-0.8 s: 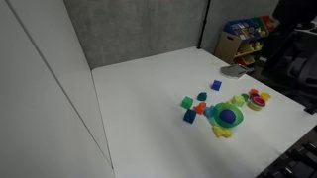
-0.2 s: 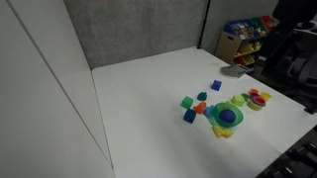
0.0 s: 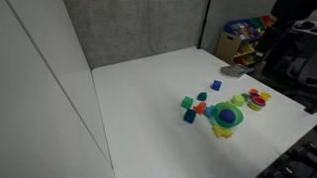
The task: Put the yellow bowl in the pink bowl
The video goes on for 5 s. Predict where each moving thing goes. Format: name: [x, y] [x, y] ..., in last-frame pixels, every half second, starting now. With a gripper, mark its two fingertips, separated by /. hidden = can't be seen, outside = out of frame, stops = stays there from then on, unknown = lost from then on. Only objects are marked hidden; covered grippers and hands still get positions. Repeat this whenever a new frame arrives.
gripper: [272, 50]/[258, 61] [274, 44]/[258, 52] [279, 46]/[262, 51] [279, 49]/[262, 52] [285, 54]/[268, 55] [289, 58]/[271, 57] [293, 62]/[275, 61] [303, 72]/[284, 71] [297, 84]/[279, 82] [292, 90]/[275, 88] [286, 94]/[270, 93]

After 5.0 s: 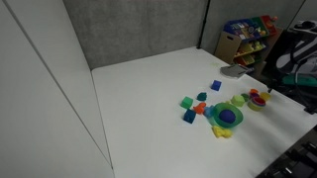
small yellow bowl: [265, 97] [265, 97] [266, 98] [269, 94] [269, 93] [262, 94] [258, 95] [257, 97] [255, 99] [254, 103] [254, 103]
gripper: [286, 94]/[270, 93] [282, 98]/[267, 96] [275, 100]/[270, 99] [277, 95]/[275, 95] [276, 95]/[274, 94] [267, 96]/[265, 96] [265, 95]/[263, 95] [263, 98]/[262, 98] [261, 100]/[260, 100] [265, 100]/[256, 100] [268, 94]/[253, 95]

